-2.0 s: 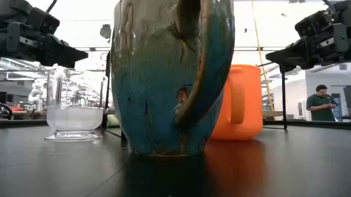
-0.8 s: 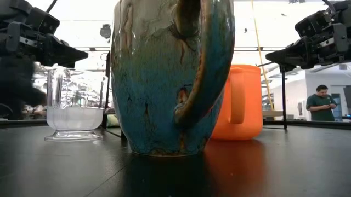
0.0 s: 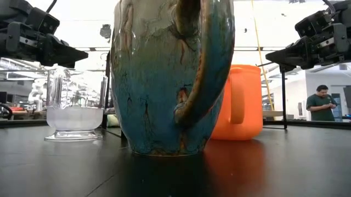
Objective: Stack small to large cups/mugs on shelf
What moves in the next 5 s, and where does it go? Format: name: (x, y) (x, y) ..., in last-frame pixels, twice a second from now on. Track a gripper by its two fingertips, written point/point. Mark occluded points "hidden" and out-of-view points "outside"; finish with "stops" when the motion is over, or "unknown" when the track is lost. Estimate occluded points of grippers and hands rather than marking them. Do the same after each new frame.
left gripper: (88, 55)/(73, 68) (88, 55)/(73, 68) (88, 55)/(73, 68) (88, 55)/(73, 68) (88, 55)/(73, 68) (89, 52)/(74, 67) (90, 44)/(74, 65) (90, 38)/(74, 65) stops
right gripper: (265, 56)/(281, 72) (265, 56)/(281, 72) (265, 56)/(281, 72) (265, 55)/(280, 67) (265, 55)/(280, 67) (267, 39)/(280, 63) (273, 14)/(276, 45) (276, 0)/(273, 31) outside outside outside

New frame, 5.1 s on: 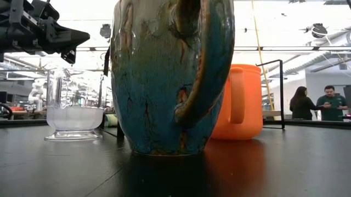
blue-green glazed ceramic mug: (172, 71) (172, 71) (172, 71) (172, 71) (172, 71) (174, 71) (175, 70) (174, 50) (173, 30) (178, 9) (180, 7)

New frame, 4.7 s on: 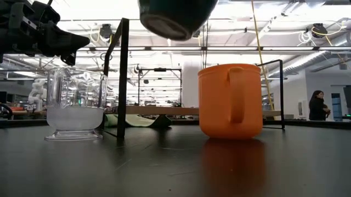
blue-green glazed ceramic mug: (180, 1) (180, 11) (179, 23) (177, 53) (172, 72) (169, 73) (166, 70) (164, 73) (163, 76) (162, 76) (160, 76)
right gripper: outside outside (188, 5)/(193, 13) (182, 38)/(185, 43) (174, 58)/(177, 61) (172, 57)/(175, 61) (170, 55)/(173, 59) (168, 57)/(171, 61) (167, 59)/(170, 62) (164, 58)/(172, 62) (160, 52)/(176, 55)

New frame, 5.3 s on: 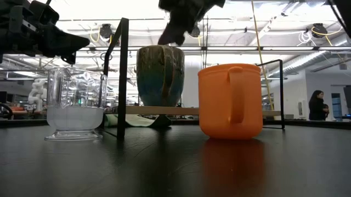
right gripper: (159, 44)/(179, 45) (182, 14)/(198, 20) (200, 19)/(214, 20) (215, 24)/(233, 32) (221, 28)/(241, 47) (222, 30)/(242, 56) (222, 38)/(237, 53) (222, 65)/(219, 49) (223, 75)/(217, 55) (226, 83)/(217, 63) (230, 90)/(217, 68)

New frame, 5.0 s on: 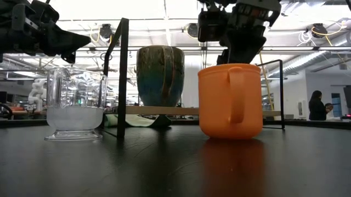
orange plastic mug: (230, 102) (230, 102) (237, 99) (246, 96) (251, 95) (242, 74) (253, 81) (257, 76) (248, 61) (242, 67) (227, 74)
right gripper: (230, 90)/(217, 68) (229, 87)/(217, 70) (228, 83)/(216, 71) (229, 79)/(216, 69) (227, 76)/(214, 65) (228, 56)/(219, 47) (241, 62)/(232, 55) (250, 58)/(241, 53) (243, 47)/(235, 43) (236, 57)/(229, 51) (223, 64)/(214, 51)

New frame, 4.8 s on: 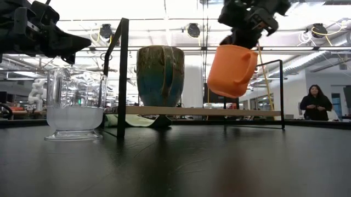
orange plastic mug: (232, 71) (218, 78) (216, 81) (212, 85) (210, 86) (208, 85) (200, 85) stops
right gripper: (229, 62)/(221, 49) (213, 68)/(203, 54) (210, 72)/(200, 55) (208, 76)/(197, 57) (205, 77)/(193, 56) (204, 76)/(192, 56) (201, 77)/(187, 63) (200, 78)/(186, 61) (200, 74)/(187, 56) (202, 54)/(195, 37) (213, 33)/(215, 27)

